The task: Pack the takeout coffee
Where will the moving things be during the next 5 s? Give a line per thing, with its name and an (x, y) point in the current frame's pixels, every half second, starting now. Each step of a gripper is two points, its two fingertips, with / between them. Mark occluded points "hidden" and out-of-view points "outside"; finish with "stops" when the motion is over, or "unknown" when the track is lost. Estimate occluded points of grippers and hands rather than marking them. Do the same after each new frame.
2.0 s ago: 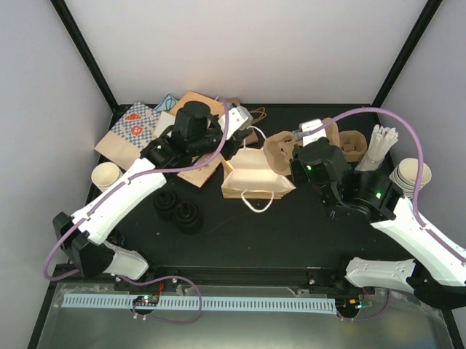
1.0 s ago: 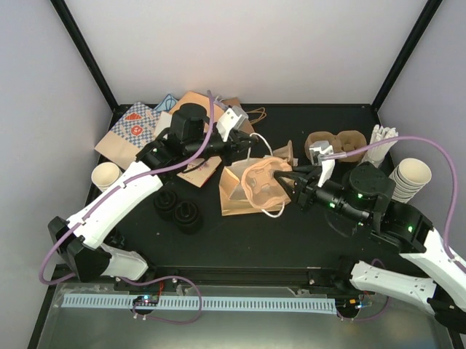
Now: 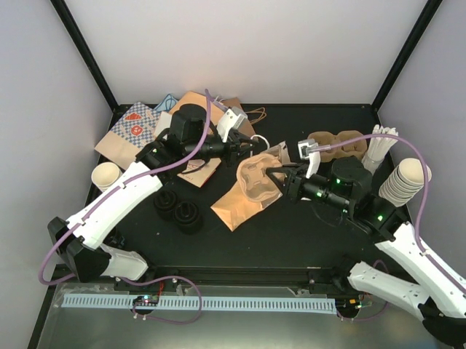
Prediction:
orange paper bag with white handles: (250, 188) (252, 183) (255, 185) (257, 186) (261, 183) (262, 183) (254, 187) (242, 186) (238, 190) (242, 194) (253, 192)
brown pulp cup carrier: (259, 177) (266, 177) (271, 178) (275, 180) (279, 180) (280, 179) (270, 186) (257, 189) hidden hidden hidden
robot's left gripper: (257, 144)/(257, 144) (257, 145)/(257, 146) (257, 147)/(257, 148) (257, 151)/(257, 151) (253, 155)/(253, 156) (251, 158)/(252, 158) (253, 155)/(253, 155) (255, 152)/(255, 152) (262, 157)/(262, 157) (277, 168)/(277, 168) (275, 168)/(275, 168)
robot's right gripper: (267, 171)/(271, 168) (272, 171)/(276, 170) (276, 174)/(281, 172) (282, 173)/(287, 172) (289, 173)/(294, 171) (290, 173)/(295, 170) (278, 180)/(284, 177) (259, 189)/(264, 185) (257, 187)/(263, 183) (257, 191)/(262, 187) (262, 195)/(268, 191)

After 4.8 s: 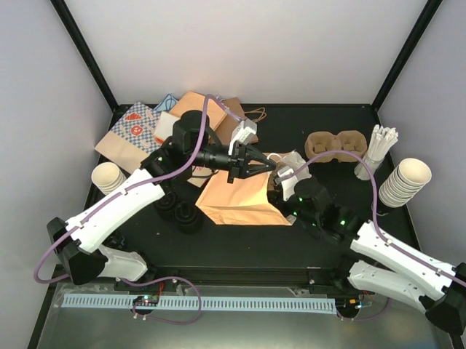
orange paper bag with white handles: (248, 192) (265, 192) (270, 196) (257, 201) (249, 202) (246, 203) (245, 204) (251, 210) (256, 215) stops
brown pulp cup carrier: hidden hidden (277, 190) hidden hidden hidden hidden hidden hidden (258, 208) (258, 208)
robot's left gripper: (275, 166)/(275, 166) (279, 169)/(279, 169) (285, 168)/(285, 168) (253, 166)/(259, 195) (201, 159)/(220, 168) (201, 173)/(204, 173) (204, 185)/(204, 185) (222, 188)/(222, 188) (234, 188)/(234, 188) (239, 189)/(239, 189) (232, 172)/(239, 175)
robot's right gripper: (263, 193)/(269, 189) (267, 196)/(272, 194) (278, 200)/(284, 199) (258, 213)/(264, 210) (253, 211)/(260, 207) (252, 212)/(258, 208) (249, 213)/(255, 208) (248, 214)/(253, 210) (244, 215)/(250, 210) stops

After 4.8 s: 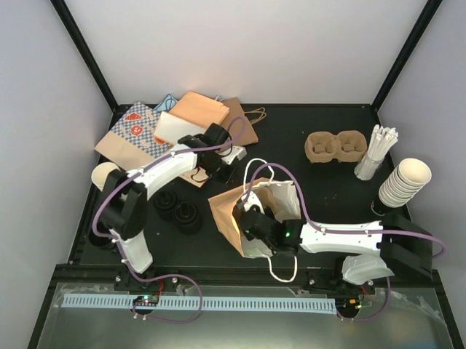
orange paper bag with white handles: (255, 217) (254, 216) (253, 216) (252, 216) (248, 215) (246, 214) (247, 213) (248, 212) (253, 216) (261, 220) (269, 220)
brown pulp cup carrier: (258, 208) (257, 208) (257, 207) (256, 207) (254, 206) (252, 206) (251, 206) (249, 206) (250, 215) (257, 226) (270, 234)
robot's left gripper: (237, 182)/(240, 184) (227, 157)/(236, 163) (229, 162)/(236, 176) (244, 170)/(244, 170) (240, 173)/(240, 174) (238, 179)/(239, 179) (237, 182)/(237, 182) (235, 183)/(235, 183) (235, 185)/(235, 185) (233, 186)/(233, 187) (234, 181)/(234, 181)
robot's right gripper: (243, 214)/(249, 210) (243, 214)/(249, 210) (241, 214)/(248, 210) (240, 214)/(247, 210) (240, 217)/(246, 213) (237, 215)/(243, 212) (237, 212)/(243, 209) (237, 215)/(252, 206) (237, 216)/(261, 200) (247, 214)/(270, 194) (249, 209)/(272, 190)

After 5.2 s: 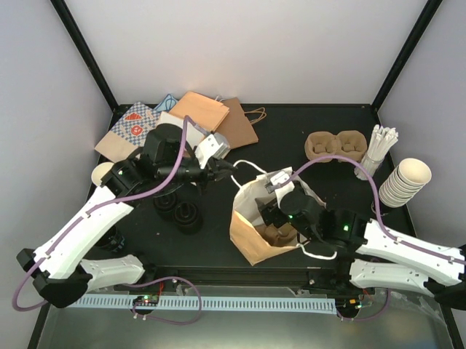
orange paper bag with white handles: (273, 217) (277, 210) (281, 204) (282, 201) (279, 205) (274, 210) (265, 222) (253, 210) (243, 195) (238, 193) (237, 203)
brown pulp cup carrier: (277, 230) (280, 222) (284, 214) (287, 211) (283, 216) (279, 224) hidden (249, 217) (246, 193) (243, 186) hidden
robot's left gripper: (235, 169)/(235, 169) (239, 157)/(239, 157) (234, 158)/(234, 158) (233, 157)/(234, 157) (237, 158)/(237, 158) (240, 160)/(240, 160) (242, 158)/(242, 159) (242, 155)/(242, 155) (244, 146)/(244, 146) (242, 158)/(242, 158) (231, 174)/(231, 174)
robot's right gripper: (256, 201)/(280, 185) (270, 183)/(290, 178) (307, 170)/(324, 175) (291, 179)/(306, 176) (263, 183)/(277, 173) (251, 157)/(270, 143) (262, 122)/(291, 108) (259, 100)/(288, 87) (280, 136)/(307, 117) (267, 177)/(284, 160) (272, 196)/(288, 181)

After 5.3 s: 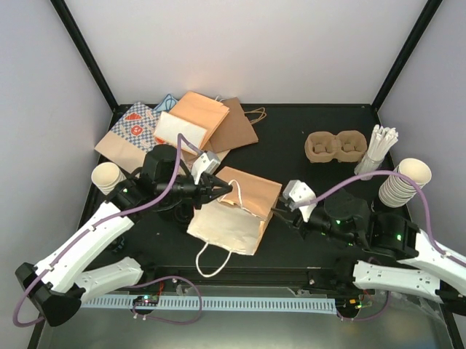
orange paper bag with white handles: (237, 211) (243, 213) (245, 213) stops
robot's left gripper: (231, 188)/(231, 188) (238, 192)/(238, 192) (238, 190)/(238, 191) stops
robot's right gripper: (271, 210)/(279, 198) (251, 237)/(251, 237) (244, 241)/(244, 240) (249, 230)/(249, 230) (256, 224)/(256, 224) (257, 220)/(257, 220) (251, 222)/(251, 222) (255, 219)/(255, 218) (253, 216)/(253, 216) (253, 214)/(253, 214) (254, 206)/(254, 206)

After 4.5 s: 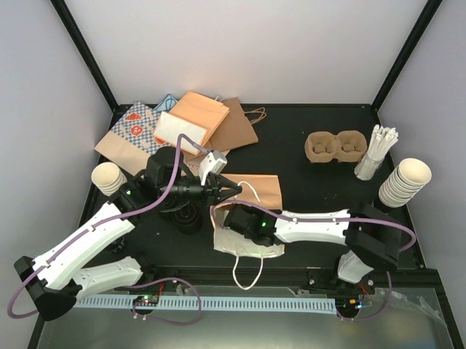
robot's left gripper: (241, 189)/(241, 189) (241, 190)/(241, 190) (241, 190)/(241, 191) (243, 190)/(243, 190) (243, 190)/(243, 191) (237, 178)/(244, 193) (185, 131)/(208, 140) (213, 142)/(215, 142) (229, 158)/(230, 158) (236, 166)/(236, 166) (242, 172)/(242, 172)
robot's right gripper: (253, 214)/(253, 214) (253, 206)/(253, 206) (254, 203)/(254, 203) (255, 209)/(255, 209) (252, 210)/(252, 209) (250, 210)/(250, 210) (250, 211)/(250, 211) (249, 212)/(249, 212) (246, 222)/(246, 221) (245, 213)/(245, 213) (243, 214)/(243, 214)

